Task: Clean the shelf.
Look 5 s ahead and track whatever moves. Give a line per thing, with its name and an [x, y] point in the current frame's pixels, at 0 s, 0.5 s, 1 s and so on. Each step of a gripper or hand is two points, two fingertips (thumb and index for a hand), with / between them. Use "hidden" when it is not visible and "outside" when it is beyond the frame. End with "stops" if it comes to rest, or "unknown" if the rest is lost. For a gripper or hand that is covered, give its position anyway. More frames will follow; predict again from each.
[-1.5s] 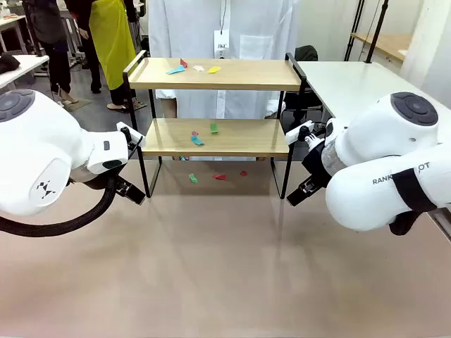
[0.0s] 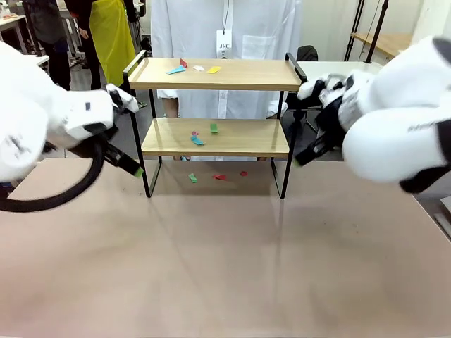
turquoise microfiber duster: hidden hidden hidden hidden hidden hidden hidden hidden [169, 109] [149, 101] [120, 93]
hand on the left: [185, 152]/[185, 161] [185, 152]/[185, 161] [185, 152]/[185, 161] [185, 152]/[185, 161] [185, 152]/[185, 161] [183, 152]/[183, 161] [183, 152]/[182, 161] [180, 148]/[177, 157] [166, 129]/[159, 136] [137, 100]/[127, 105] [109, 90]/[98, 97]
robot's left gripper: [138, 172]/[115, 157] [78, 138]/[71, 124] [39, 142]/[41, 125] [36, 140]/[37, 123] [9, 131]/[14, 113] [6, 133]/[16, 115] outside/[12, 115] outside/[9, 109] stops
robot's right gripper: [323, 144]/[298, 159] [377, 110]/[359, 124] [401, 117]/[392, 131] [404, 113]/[394, 126] [425, 97]/[423, 111] [421, 110]/[422, 122] [423, 106]/[425, 118] stops

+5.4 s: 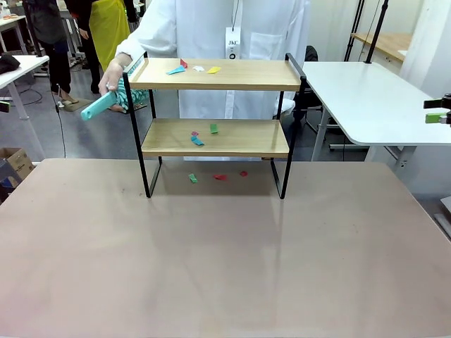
turquoise microfiber duster: [123, 92] [121, 85] [116, 82] stops
hand on the left: [113, 89]/[103, 95] [112, 84]/[103, 91] [104, 87]/[97, 92] [101, 86]/[93, 91] stops
hand on the right: [263, 151]/[265, 159] [265, 151]/[266, 161] [261, 151]/[264, 160] [254, 152]/[255, 161] stops
robot's left gripper: outside/[8, 108] outside/[8, 108] outside/[10, 93] [36, 61]/[32, 54] [49, 70]/[35, 61] [74, 77]/[53, 68] [78, 86]/[54, 75] [95, 106]/[67, 94] [100, 111]/[79, 103] [99, 114]/[88, 110] [92, 111]/[88, 110]

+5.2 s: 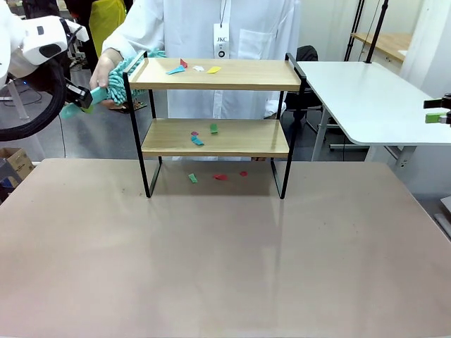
turquoise microfiber duster: [115, 81] [109, 77] [112, 81] [80, 93] [40, 128] [31, 190] [27, 212] stops
hand on the left: [103, 87]/[94, 91] [152, 85]/[144, 87] [179, 144]/[175, 154] [180, 146]/[176, 156] [179, 146]/[175, 156] [179, 146]/[175, 156] [179, 146]/[175, 156] [189, 138]/[184, 148] [209, 121]/[200, 131] [220, 114]/[206, 123] [218, 116]/[206, 123]
hand on the right: [253, 152]/[254, 161] [254, 152]/[255, 161] [252, 152]/[254, 161] [252, 152]/[253, 161] [252, 152]/[253, 161] [252, 152]/[254, 161] [253, 152]/[255, 161] [253, 152]/[255, 161] [254, 152]/[257, 161] [257, 152]/[260, 160] [265, 151]/[267, 160]
robot's left gripper: [90, 111]/[87, 109] [86, 107]/[82, 105] [89, 110]/[85, 108] [43, 113]/[39, 111] outside outside outside stops

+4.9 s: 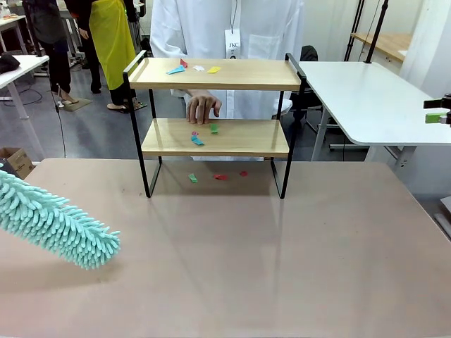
turquoise microfiber duster: [25, 212] [25, 212] [68, 200] [142, 167] [178, 163] [202, 168] [234, 145] [245, 137] [253, 139] [261, 141] [259, 142]
hand on the left: [218, 116]/[206, 123] [218, 115]/[206, 123] [217, 116]/[206, 123] [215, 112]/[206, 118] [198, 126]/[192, 134] [178, 145]/[175, 155] [178, 146]/[175, 156] outside outside outside outside
hand on the right: [264, 151]/[266, 160] [266, 151]/[268, 160] [259, 152]/[261, 160] [256, 152]/[258, 161] [254, 152]/[257, 161] [254, 152]/[256, 161] outside outside outside outside outside
robot's left gripper: outside outside outside [51, 166]/[54, 163] [101, 183]/[100, 180] [146, 184]/[143, 182] [205, 173]/[200, 172] [235, 172]/[229, 173] [254, 170]/[249, 171] [263, 172]/[258, 174] [260, 176]/[255, 177]

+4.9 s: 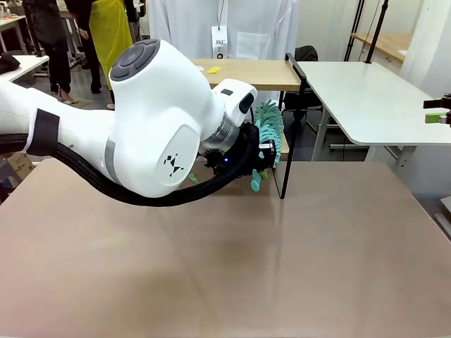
turquoise microfiber duster: [266, 142] [233, 139] [183, 137] [180, 134] [176, 131] [173, 128] [153, 155] [133, 183] [113, 210] [78, 226] [72, 228]
robot's left gripper: [265, 176]/[260, 177] [227, 174]/[222, 175] [178, 173]/[173, 174] [131, 164]/[125, 162] [138, 160]/[132, 158] [158, 160]/[152, 158] [163, 174]/[159, 172] [119, 192]/[117, 189] [29, 204]/[30, 201] outside outside

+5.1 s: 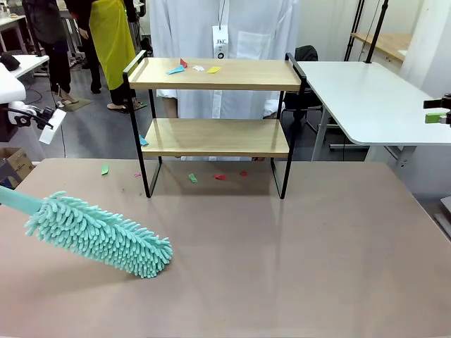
turquoise microfiber duster: [72, 227] [72, 227] [72, 227] [72, 227] [78, 226] [84, 225] [105, 221] [149, 214] [192, 206] [222, 196] [243, 192]
blue paper scrap: [143, 141] [143, 141] [143, 141] [143, 141] [143, 141] [143, 141] [142, 148] [138, 164] [134, 181] hidden hidden
hand on the right: [254, 152]/[256, 161] [238, 154]/[241, 163] [223, 157]/[226, 165] [208, 159]/[211, 168] [208, 159]/[211, 168] [208, 159]/[211, 168] [215, 157]/[217, 166] [231, 152]/[233, 161] [248, 147]/[248, 157] [253, 150]/[254, 158] [254, 151]/[255, 159]
robot's left gripper: outside outside outside outside outside outside [37, 216]/[39, 212] [127, 230]/[125, 227] [142, 231]/[140, 228] [192, 226]/[188, 225] [232, 219]/[227, 219]

